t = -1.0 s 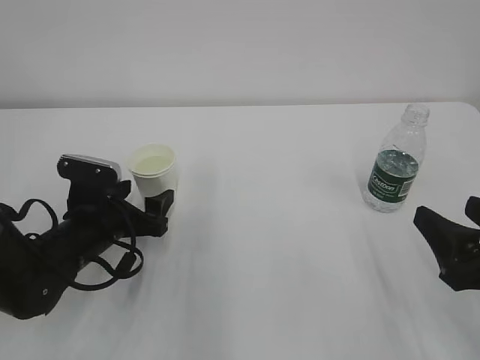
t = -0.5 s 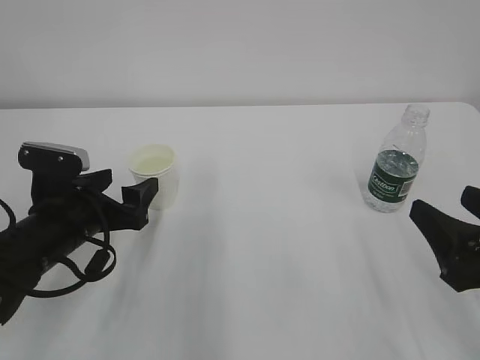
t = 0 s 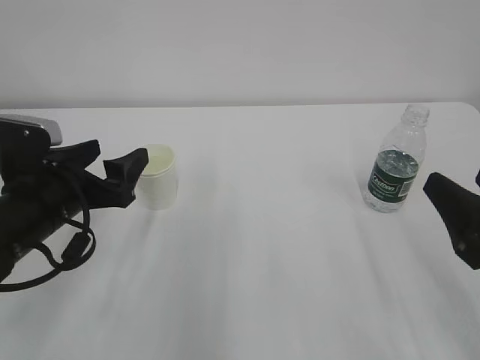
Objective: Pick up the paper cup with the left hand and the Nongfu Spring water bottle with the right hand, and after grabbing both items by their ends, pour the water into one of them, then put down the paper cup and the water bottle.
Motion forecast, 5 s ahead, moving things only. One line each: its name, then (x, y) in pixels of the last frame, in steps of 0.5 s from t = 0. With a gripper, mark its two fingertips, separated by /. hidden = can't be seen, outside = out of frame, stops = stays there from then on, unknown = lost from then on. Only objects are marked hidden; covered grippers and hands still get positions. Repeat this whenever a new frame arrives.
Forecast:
robot's left gripper: (103, 147)/(143, 153) (75, 85)/(119, 90) (33, 68)/(81, 70) outside/(31, 40) outside outside outside stops
robot's right gripper: (431, 183)/(476, 174) (426, 130)/(472, 122) (456, 70)/outside outside outside stops

